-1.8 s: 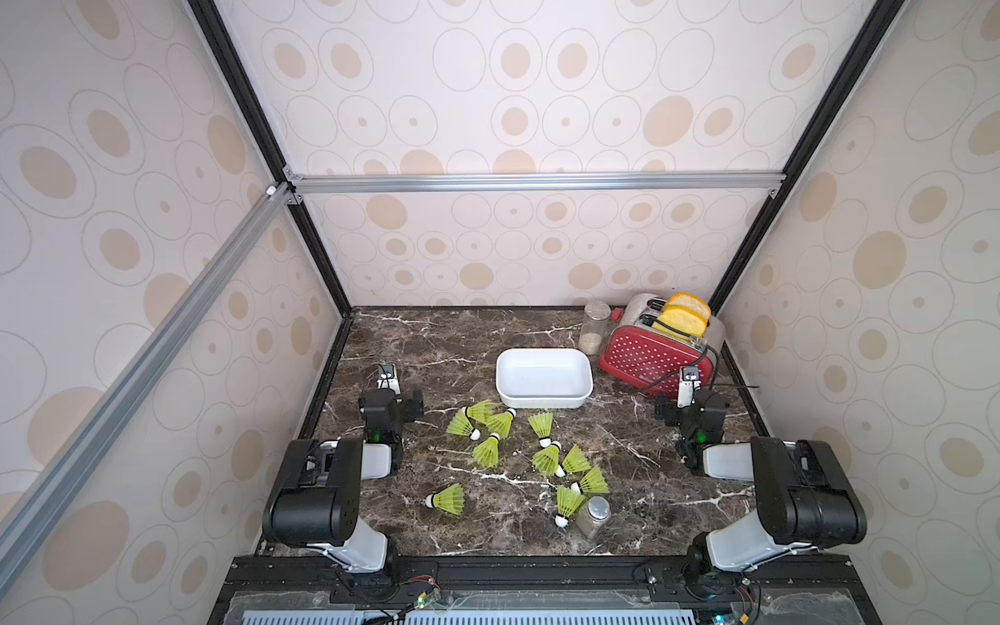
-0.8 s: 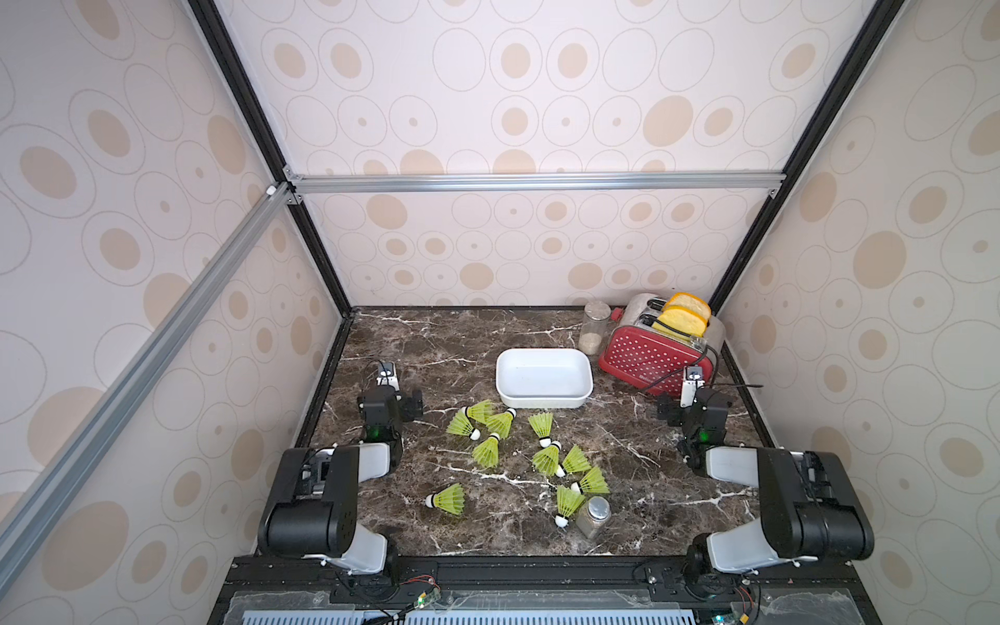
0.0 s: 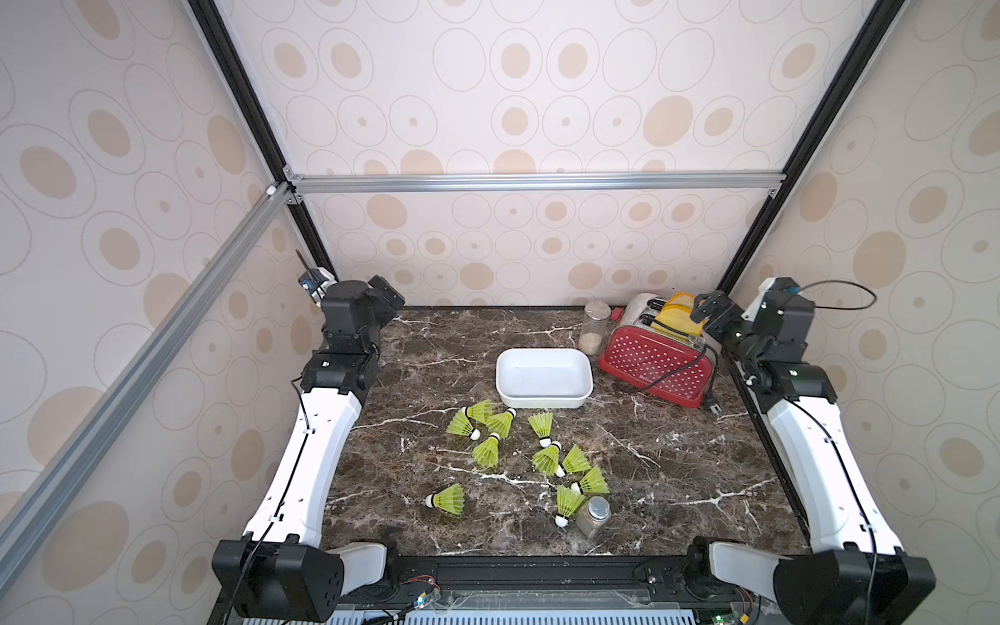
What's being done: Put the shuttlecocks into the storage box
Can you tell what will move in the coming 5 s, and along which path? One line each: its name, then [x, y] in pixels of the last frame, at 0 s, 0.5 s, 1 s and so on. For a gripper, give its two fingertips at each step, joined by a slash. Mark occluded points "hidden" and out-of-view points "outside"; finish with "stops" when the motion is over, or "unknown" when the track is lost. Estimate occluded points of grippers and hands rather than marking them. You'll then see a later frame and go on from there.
robot's left gripper: [353, 312]/[387, 281] [410, 380]/[445, 357] [405, 449]/[439, 431] [408, 474]/[441, 458] [416, 473]/[448, 458] [418, 472]/[449, 457] [434, 469]/[463, 460] [452, 447]/[478, 437] stops
robot's right gripper: [698, 298]/[730, 325] [641, 349]/[680, 357] [598, 422]/[629, 403] [579, 451]/[608, 428] [587, 450]/[604, 426] [546, 436]/[568, 424] [536, 433]/[559, 425] [537, 441]/[558, 436] stops

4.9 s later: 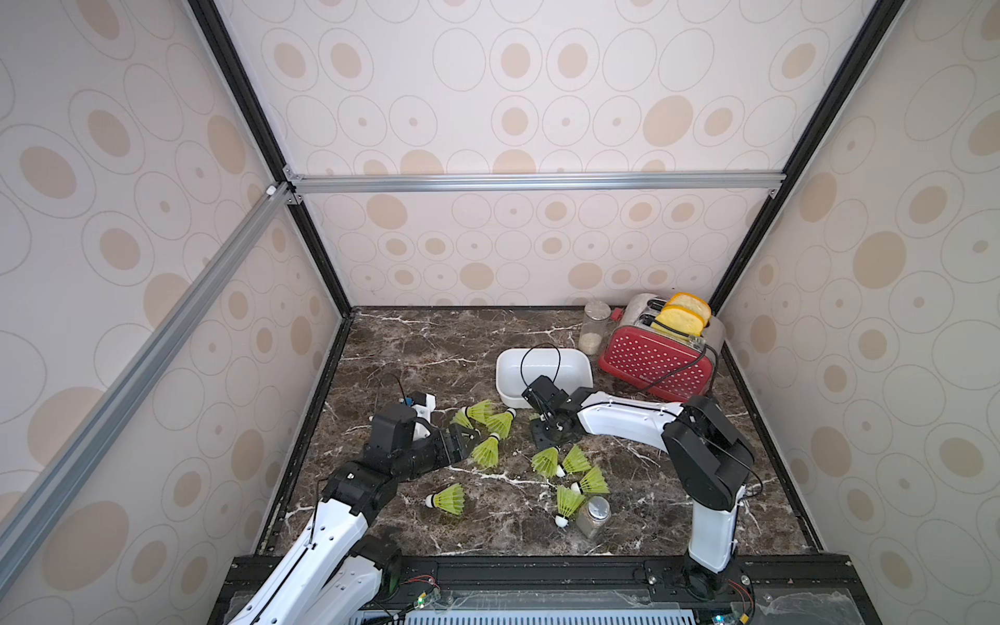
yellow shuttlecock: [541, 427] [552, 386] [559, 361] hidden hidden hidden hidden [570, 375] [570, 375] hidden hidden
robot's left gripper: [453, 446]/[478, 436] [454, 434]/[481, 425] [458, 397]/[485, 385] [469, 400]/[497, 388] [489, 376]/[515, 364] [495, 370]/[520, 359] [494, 371]/[520, 359] [490, 371]/[516, 358] [481, 378]/[508, 366] [408, 475]/[441, 466] [404, 533]/[433, 527]
robot's right gripper: [540, 439]/[551, 436] [548, 412]/[560, 409] [561, 381]/[572, 379] [568, 383]/[578, 382] [567, 387]/[578, 385] [566, 387]/[580, 384] [565, 387]/[583, 383] [563, 370]/[586, 367] [560, 366]/[584, 362] [542, 399]/[566, 386] [546, 405]/[570, 391]

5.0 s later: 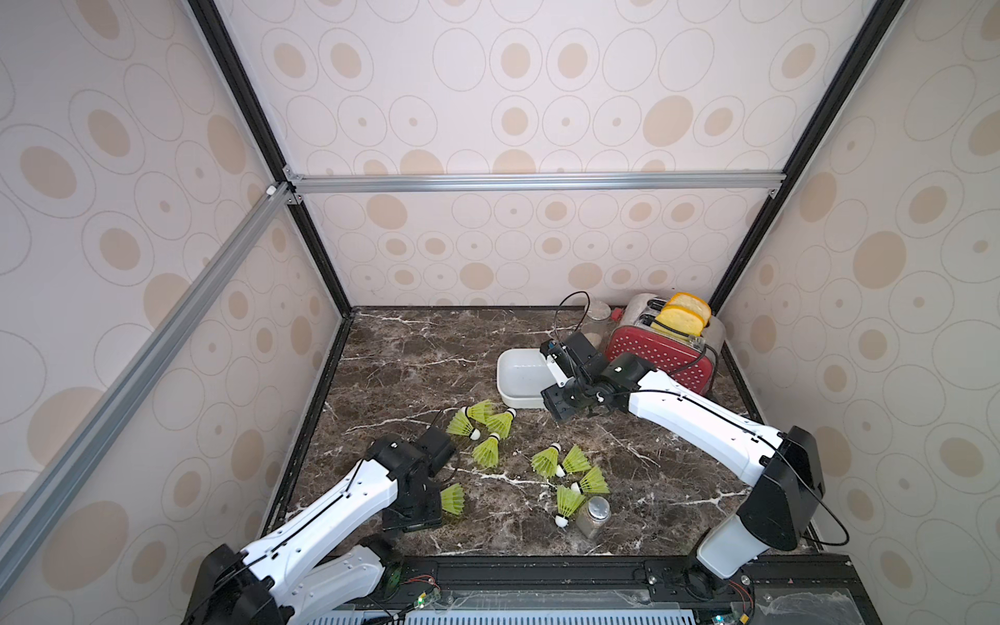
yellow shuttlecock: [447, 500] [447, 500] [445, 497] [444, 494] [445, 493] [446, 492] [447, 489] [449, 487] [454, 473] [469, 428] hidden
robot's left gripper: [404, 533]/[433, 527] [414, 521]/[445, 519] [416, 501]/[451, 502] [425, 495]/[456, 496] [427, 497]/[455, 499] [429, 494]/[452, 496] [435, 494]/[452, 495] [440, 494]/[451, 494] [445, 483]/[456, 483] [470, 419]/[482, 418] [504, 377]/[514, 376]
robot's right gripper: [546, 405]/[570, 391] [547, 404]/[571, 390] [545, 406]/[568, 392] [533, 444]/[549, 433] [527, 447]/[542, 441] [527, 447]/[542, 441] [527, 444]/[541, 438] [527, 443]/[541, 438] [529, 441]/[544, 435] [541, 404]/[559, 397] [566, 373]/[587, 371]

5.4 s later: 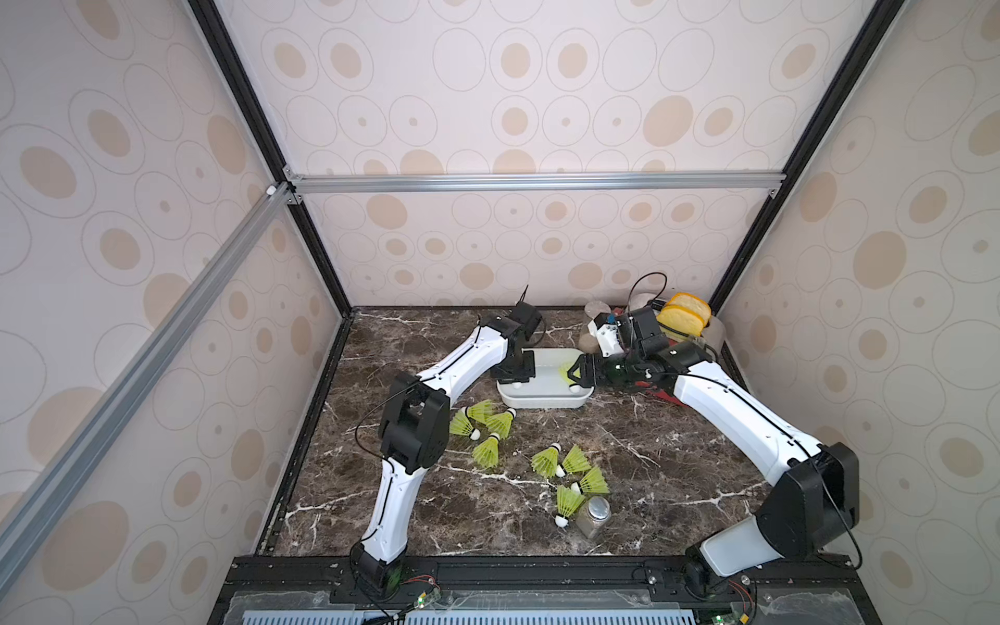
robot's left gripper: [512, 380]/[522, 379] [510, 382]/[520, 382] [509, 383]/[518, 382] [504, 385]/[519, 384] [502, 384]/[519, 383] [501, 377]/[521, 376] [501, 365]/[522, 362] [493, 364]/[517, 359] [468, 414]/[493, 408] [455, 480]/[477, 478] [449, 511]/[469, 511]
robot's right gripper: [569, 374]/[591, 374] [569, 368]/[590, 369] [562, 366]/[579, 372] [562, 363]/[578, 370] [562, 362]/[578, 369] [563, 362]/[580, 368] [566, 360]/[585, 363] [566, 384]/[587, 380] [559, 455]/[585, 444] [536, 492]/[565, 488] [541, 515]/[569, 519]

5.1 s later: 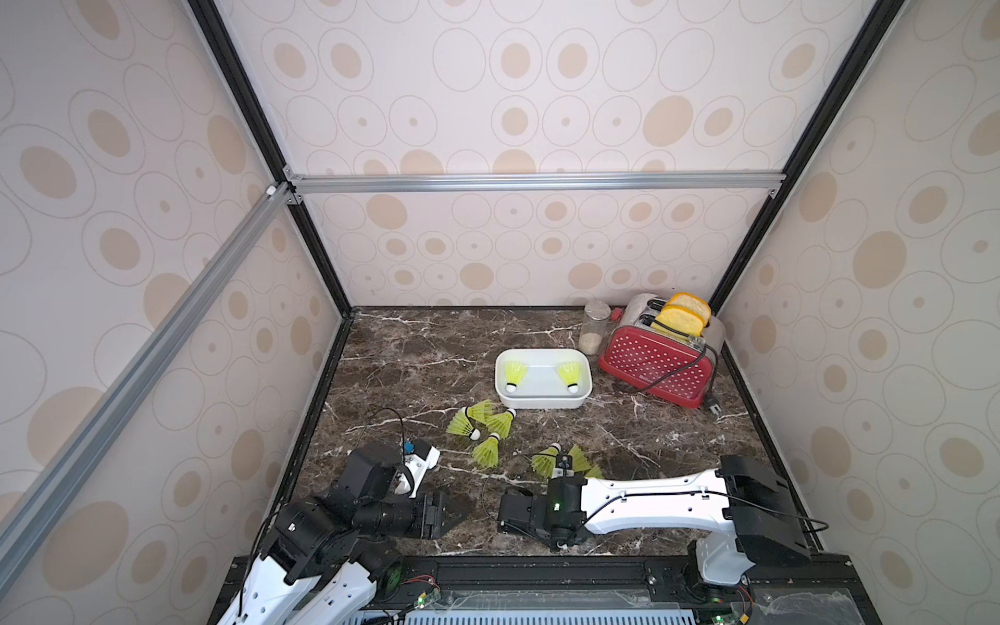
robot's left gripper: [447, 515]/[466, 515] [445, 523]/[463, 524] [446, 528]/[464, 529] [446, 528]/[464, 529] [447, 527]/[465, 528] [447, 523]/[464, 524] [478, 463]/[496, 459] [490, 415]/[509, 410] [496, 400]/[515, 394] [508, 383]/[526, 377] [510, 381]/[527, 375]
robot's right gripper: [543, 515]/[571, 520] [542, 516]/[569, 524] [543, 518]/[571, 526] [550, 514]/[572, 518] [546, 512]/[561, 513] [530, 502]/[544, 500] [552, 428]/[566, 427] [555, 396]/[568, 394] [548, 388]/[560, 386] stops

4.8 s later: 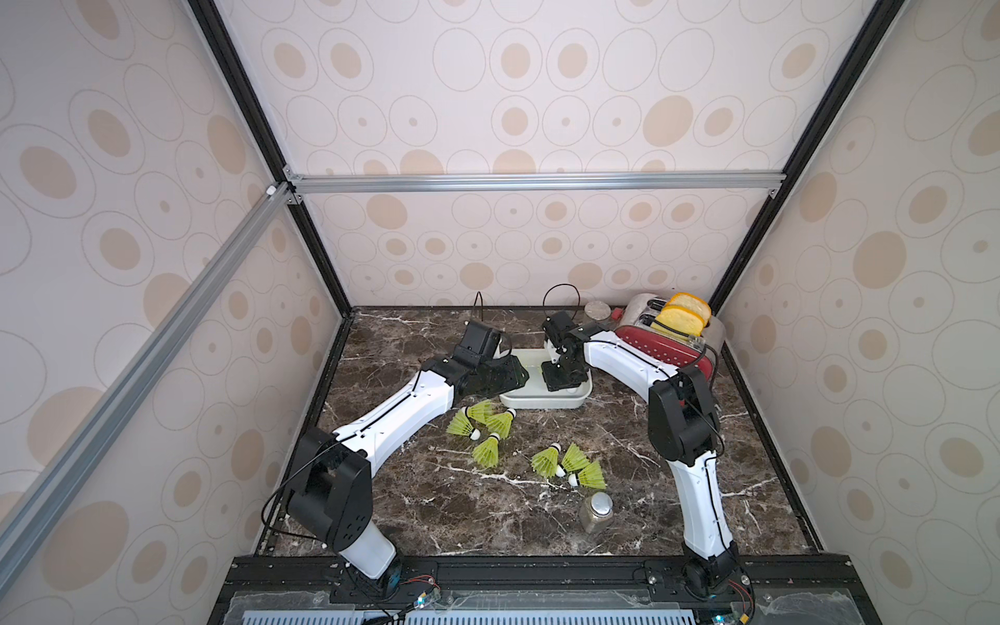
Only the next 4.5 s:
robot's left gripper: [510, 381]/[527, 375] [510, 381]/[527, 375] [511, 382]/[528, 375] [509, 382]/[526, 375] [507, 383]/[525, 376] [507, 383]/[524, 377] [503, 384]/[520, 377] [486, 392]/[505, 386] [457, 433]/[477, 426] [453, 446]/[468, 430]
robot's right gripper: [549, 388]/[560, 386] [549, 389]/[563, 387] [548, 388]/[563, 386] [542, 388]/[560, 384] [540, 390]/[558, 385] [553, 383]/[568, 379] [544, 381]/[556, 377] [524, 388]/[535, 384] [526, 387]/[539, 381] [540, 413]/[553, 405]

